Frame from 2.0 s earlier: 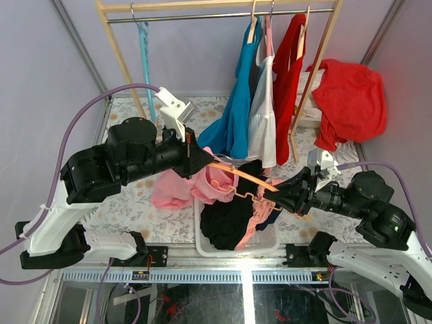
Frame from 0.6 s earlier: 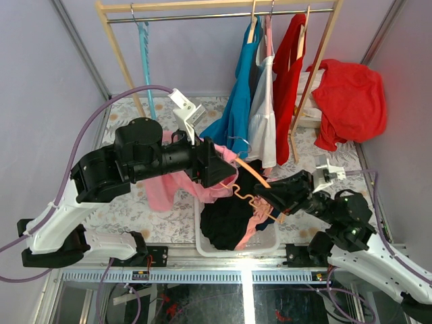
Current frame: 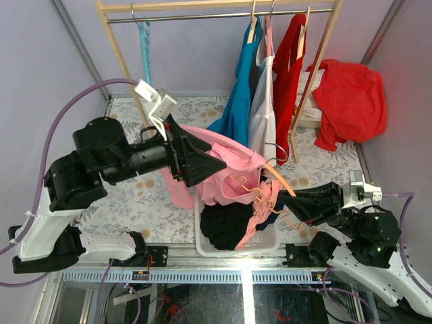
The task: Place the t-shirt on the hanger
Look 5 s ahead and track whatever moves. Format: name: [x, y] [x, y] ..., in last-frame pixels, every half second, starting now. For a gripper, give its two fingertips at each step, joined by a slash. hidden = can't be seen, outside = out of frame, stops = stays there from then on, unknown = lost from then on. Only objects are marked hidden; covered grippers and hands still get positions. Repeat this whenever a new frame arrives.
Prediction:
pink t-shirt: [213, 166] [224, 181] [206, 203] [200, 207] [193, 213] [184, 220] [182, 222] [185, 223] [192, 221] [195, 218] [199, 212]
orange plastic hanger: [246, 173] [268, 192] [251, 205] [241, 208] [231, 212] [225, 215] [222, 214] [221, 212] [222, 204] [223, 193] [225, 183]
robot's left gripper: [215, 145]/[227, 159] [202, 135]/[216, 150] [213, 157]/[225, 175] [218, 175]/[227, 193] [223, 186]/[228, 195] [222, 193]/[224, 197] [225, 193]/[227, 197] [224, 194]/[226, 197] [222, 184]/[223, 186] [218, 176]/[219, 178] [222, 167]/[224, 169]
robot's right gripper: [279, 194]/[279, 191] [301, 211]/[301, 208] [285, 218]/[285, 214] [276, 218]/[276, 215] [264, 216]/[263, 213] [258, 215]/[257, 212] [252, 212]/[251, 209] [251, 212]/[251, 208] [274, 197]/[275, 184] [267, 201]/[271, 193] [249, 199]/[253, 195]

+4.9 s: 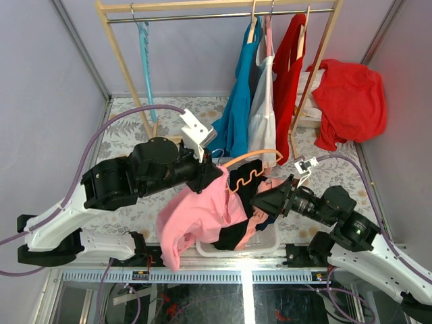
pink t-shirt: [199, 213] [199, 208] [194, 209] [188, 211] [188, 212] [188, 213] [188, 213] [191, 215] [196, 217] [201, 220] [206, 221]
orange plastic hanger: [225, 184] [223, 178] [213, 176] [207, 176] [206, 177] [206, 179] [207, 180] [208, 183] [209, 189] [213, 196] [218, 199]
robot's left gripper: [222, 167]/[224, 169] [222, 161]/[224, 162] [207, 161]/[209, 163] [200, 161]/[202, 163] [199, 164]/[201, 165] [200, 164]/[202, 166] [201, 164]/[203, 166] [197, 169]/[199, 170] [199, 174]/[201, 176] [203, 183]/[205, 185] [205, 191]/[206, 192]
robot's right gripper: [249, 200]/[253, 195] [237, 198]/[242, 194] [217, 212]/[223, 205] [216, 204]/[224, 199] [226, 194]/[226, 194] [218, 196]/[224, 193] [220, 197]/[221, 196] [244, 180]/[244, 180] [253, 179]/[253, 179] [255, 181]/[255, 181] [268, 178]/[268, 178]

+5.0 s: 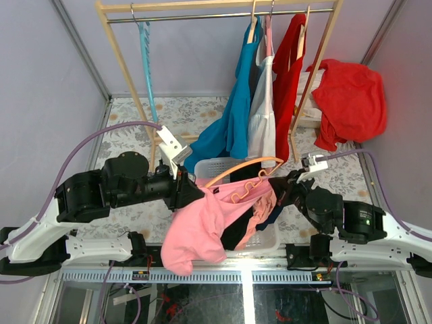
pink t-shirt: [207, 221] [215, 221] [217, 221] [218, 220] [217, 221] [215, 222] [216, 222] [219, 221] [219, 221] [216, 223] [212, 224]
orange plastic hanger: [218, 199] [222, 198] [228, 200] [232, 199] [231, 200] [229, 201] [229, 203] [231, 204] [231, 204] [224, 207] [217, 210]
robot's left gripper: [205, 191]/[206, 193] [207, 193]/[208, 195] [214, 196]/[216, 198] [217, 195]/[218, 197] [216, 196]/[217, 198] [215, 197]/[216, 198] [215, 199]/[217, 201] [216, 200]/[217, 202] [214, 202]/[215, 204] [207, 204]/[208, 205] [198, 208]/[199, 210]
robot's right gripper: [269, 178]/[269, 178] [282, 178]/[282, 178] [288, 171]/[288, 171] [294, 170]/[294, 170] [287, 174]/[287, 174] [283, 175]/[283, 175] [286, 174]/[286, 174] [292, 175]/[292, 175] [293, 178]/[293, 178] [288, 180]/[288, 180] [278, 185]/[278, 185]

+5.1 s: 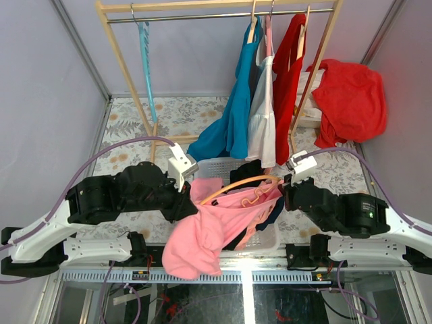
pink t-shirt: [212, 225] [214, 225] [217, 224] [221, 224] [221, 225] [222, 226] [222, 227] stops
orange plastic hanger: [216, 210] [218, 211] [223, 212] [227, 213] [228, 213] [229, 214] [230, 215] [232, 217] stops
robot's left gripper: [198, 208]/[199, 210] [200, 209]/[202, 211] [205, 212]/[206, 214] [209, 215]/[210, 217] [208, 217]/[208, 218] [208, 218]/[208, 218] [210, 223]/[210, 223] [209, 229]/[209, 229] [209, 232]/[212, 235] [209, 226]/[218, 236] [213, 224]/[223, 234]
robot's right gripper: [279, 185]/[279, 185] [281, 184]/[281, 184] [290, 181]/[290, 181] [290, 181]/[290, 181] [287, 182]/[287, 182] [291, 182]/[291, 182] [285, 181]/[285, 181] [285, 176]/[285, 176] [284, 180]/[284, 180] [282, 184]/[282, 184] [283, 185]/[283, 185]

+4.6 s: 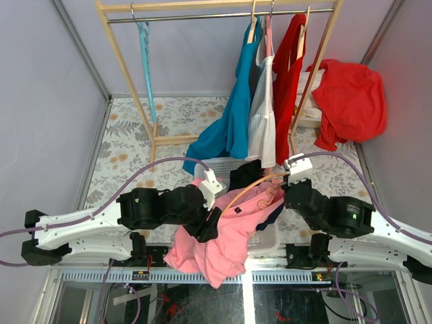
pink t-shirt: [223, 230] [223, 230] [222, 230] [221, 230] [221, 230] [221, 230] [221, 230] [221, 229] [216, 229] [213, 226] [213, 227]
orange plastic hanger: [233, 218] [233, 218] [234, 218] [234, 218] [234, 218] [234, 218] [234, 218] [234, 216] [230, 209] [216, 204] [216, 209]
robot's left gripper: [210, 226]/[219, 236] [215, 223]/[225, 234] [206, 208]/[219, 219] [193, 209]/[205, 216] [192, 222]/[202, 227] [202, 226]/[212, 230] [211, 229]/[221, 234] [219, 230]/[221, 231] [215, 220]/[216, 221] [197, 215]/[198, 216] [197, 220]/[198, 221]
robot's right gripper: [282, 184]/[282, 184] [284, 185]/[284, 185] [283, 186]/[283, 186] [284, 186]/[284, 186] [284, 186]/[284, 186] [283, 186]/[283, 186] [283, 186]/[283, 186] [284, 186]/[284, 186] [274, 183]/[274, 183] [268, 184]/[268, 184] [270, 186]/[270, 186]

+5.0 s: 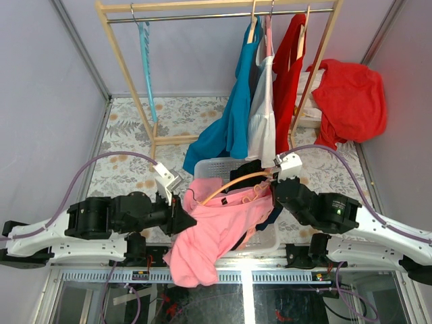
pink t-shirt: [213, 227] [213, 227] [213, 227] [212, 226] [213, 225] [213, 225] [213, 226] [214, 226] [216, 220] [222, 200] [228, 182]
orange plastic hanger: [217, 211] [217, 211] [216, 211] [214, 210] [215, 209] [215, 210] [216, 211] [217, 213] [219, 209] [219, 192] [220, 177]
robot's left gripper: [197, 221]/[199, 222] [195, 222]/[197, 223] [195, 223]/[197, 224] [194, 223]/[195, 225] [195, 224]/[196, 226] [194, 223]/[195, 224] [193, 223]/[194, 225] [195, 226]/[196, 228] [197, 227]/[199, 229] [196, 206]/[198, 208] [197, 180]/[199, 182]
robot's right gripper: [270, 185]/[270, 185] [275, 182]/[275, 182] [275, 181]/[275, 181] [275, 179]/[275, 179] [276, 176]/[276, 176] [276, 177]/[276, 177] [278, 180]/[278, 180] [280, 180]/[280, 180] [283, 175]/[283, 175] [270, 155]/[270, 155] [270, 127]/[270, 127]

